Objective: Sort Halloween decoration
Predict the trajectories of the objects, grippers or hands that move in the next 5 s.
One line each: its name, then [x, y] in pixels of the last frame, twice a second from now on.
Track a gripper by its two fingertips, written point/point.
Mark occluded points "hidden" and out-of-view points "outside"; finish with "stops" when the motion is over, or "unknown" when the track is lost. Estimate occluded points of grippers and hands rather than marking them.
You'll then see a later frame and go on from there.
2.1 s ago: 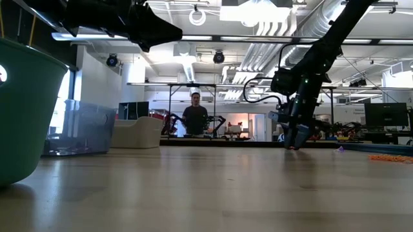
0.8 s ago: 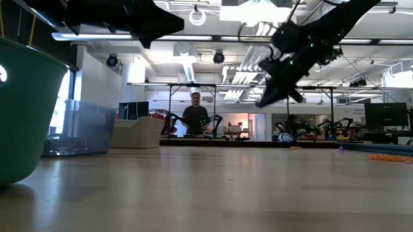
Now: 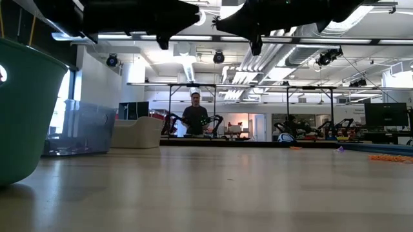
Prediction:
black toy spider: [216, 23] [216, 16] [216, 17] [221, 10] [220, 7] [216, 6] stops
robot's left gripper: [200, 17]/[199, 11] [214, 12]/[213, 1] [214, 12]/[213, 1] [213, 13]/[213, 3] [213, 14]/[213, 5] [213, 13]/[213, 4] [213, 12]/[213, 2] [213, 9]/[213, 5] [213, 8]/[213, 8] stops
robot's right gripper: [216, 28]/[216, 28] [216, 22]/[216, 22] [217, 24]/[217, 24] [223, 14]/[223, 14] [224, 3]/[224, 3] [217, 8]/[217, 8] [217, 8]/[217, 8] [216, 7]/[216, 7] [216, 7]/[216, 7] [217, 4]/[216, 11] [217, 2]/[217, 15]

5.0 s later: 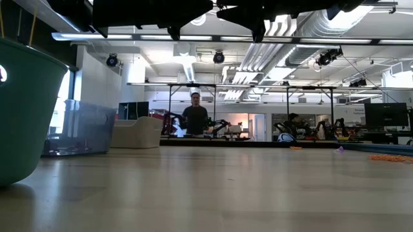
black toy spider: [215, 5] [215, 5] [215, 4] [215, 2] [215, 1] hidden hidden hidden hidden [214, 16] [213, 18]
robot's left gripper: [213, 5]/[213, 5] [213, 5]/[213, 5] [213, 5]/[213, 4] [214, 3]/outside [214, 3]/outside outside [233, 2]/outside outside outside [232, 7]/[232, 7] [230, 8]/[230, 8]
robot's right gripper: [217, 2]/[217, 15] [217, 6]/[217, 12] [217, 8]/[217, 9] [217, 8]/[217, 8] [216, 2]/[216, 2] outside outside [216, 5]/[216, 5] [216, 8]/[216, 8] [217, 13]/[217, 13] [216, 6]/[217, 14]

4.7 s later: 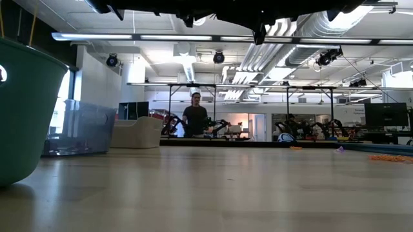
robot's left gripper: [232, 8]/[232, 8] [227, 9]/[227, 9] [215, 11]/[215, 11] outside outside outside outside [78, 12]/outside [159, 43]/[156, 39] [177, 47]/[174, 44] [177, 65]/[174, 63]
robot's right gripper: [217, 12]/[217, 13] [217, 9]/[218, 19] [222, 35]/[225, 43] [229, 54]/[233, 62] [241, 70]/[245, 78] [247, 77]/[251, 84] [254, 84]/[258, 90] [277, 74]/[280, 79] [345, 87]/[351, 88] [336, 114]/[343, 114] [339, 141]/[347, 140]

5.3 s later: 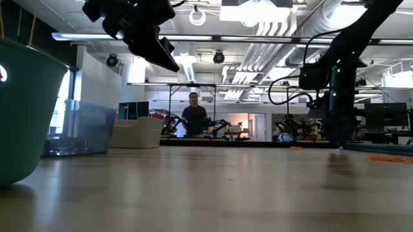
purple toy bat: [339, 150] [339, 150] [339, 150] [339, 150] [339, 150] [336, 150] [330, 146] [290, 123] [246, 92] [223, 52] [220, 37]
robot's left gripper: [178, 69]/[175, 67] [174, 72]/[171, 71] [168, 77]/[164, 75] [167, 78]/[163, 75] [167, 78]/[163, 75] [166, 78]/[162, 75] [166, 77]/[162, 74] [165, 76]/[161, 73] [181, 66]/[177, 64] [197, 27]/[192, 25] [204, 12]/[196, 9]
robot's right gripper: [334, 147]/[342, 146] [330, 146]/[338, 145] [335, 147]/[342, 146] [339, 151]/[345, 149] [338, 153]/[344, 150] [339, 153]/[339, 153] [337, 151]/[337, 151] [297, 134]/[297, 134] [245, 96]/[245, 96] [225, 55]/[225, 55] [224, 32]/[224, 32]

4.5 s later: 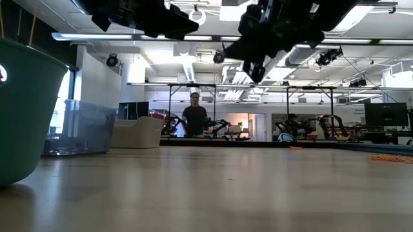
purple toy bat: [223, 52] [220, 37] [217, 26] [213, 31] [181, 40] [126, 52] [92, 69] [87, 81] hidden hidden hidden
robot's left gripper: [197, 27]/[192, 25] [204, 12]/[196, 9] [215, 7]/[203, 2] [216, 5]/[205, 2] [184, 3]/[171, 3] [125, 4]/[104, 1] outside outside outside [90, 11]/[70, 10] [119, 12]/[110, 14]
robot's right gripper: [225, 55]/[225, 55] [224, 32]/[224, 32] [220, 29]/[220, 29] [217, 25]/[217, 25] [193, 55]/[193, 55] [123, 55]/[123, 55] [88, 73]/[88, 73] [86, 78]/[88, 86] [102, 82]/[106, 93] [210, 90]/[214, 91] [288, 103]/[291, 103]

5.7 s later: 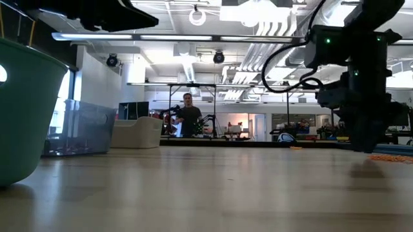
orange plastic decoration: [381, 157] [380, 156] [360, 149] [311, 135] [249, 116] [187, 98] [153, 100] [146, 109] hidden hidden hidden
robot's left gripper: [158, 21]/[156, 22] [169, 28]/[166, 29] [169, 28]/[166, 29] [168, 22]/[164, 23] [157, 25]/[152, 25] [143, 31]/[136, 30] [132, 33]/[123, 33] stops
robot's right gripper: [360, 152]/[369, 153] [373, 161]/[383, 161] [376, 161]/[377, 161] [308, 135]/[308, 135] [238, 97]/[238, 98] [177, 91]/[177, 91] [149, 98]/[149, 98] [144, 103]/[144, 103] [142, 114]/[142, 114] [138, 110]/[144, 115] [163, 101]/[167, 104]

